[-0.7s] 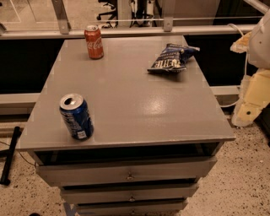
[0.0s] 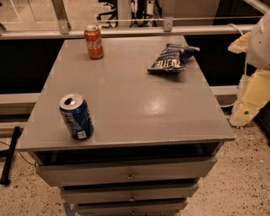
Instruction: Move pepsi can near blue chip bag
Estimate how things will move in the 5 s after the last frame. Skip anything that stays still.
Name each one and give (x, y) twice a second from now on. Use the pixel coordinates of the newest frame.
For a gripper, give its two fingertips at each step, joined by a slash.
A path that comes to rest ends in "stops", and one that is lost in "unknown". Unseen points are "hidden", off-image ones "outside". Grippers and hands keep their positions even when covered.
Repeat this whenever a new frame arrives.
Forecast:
blue Pepsi can: (77, 117) (77, 117) (77, 117) (77, 117) (77, 117) (77, 117) (77, 117) (77, 117) (84, 111) (101, 99) (131, 85)
robot gripper: (234, 123)/(229, 49) (197, 129)/(198, 59) (159, 135)/(167, 70) (154, 138)/(163, 72) (124, 143)/(138, 79) (90, 148)/(107, 85) (65, 150)/(83, 87) (63, 146)/(78, 91) (76, 128)/(86, 91) (100, 107)/(107, 85) (130, 93)/(138, 73)

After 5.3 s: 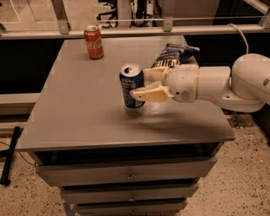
blue Pepsi can: (132, 86) (140, 82) (166, 66) (188, 57) (200, 55) (207, 57) (204, 59) (196, 61) (189, 61) stops
robot gripper: (131, 93)/(139, 73) (139, 90)/(147, 69) (164, 73)/(173, 54) (185, 64)/(195, 47) (196, 62)/(207, 47) (202, 63)/(213, 49) (200, 65)/(210, 51) (193, 67)/(202, 54) (186, 66)/(195, 54) stops

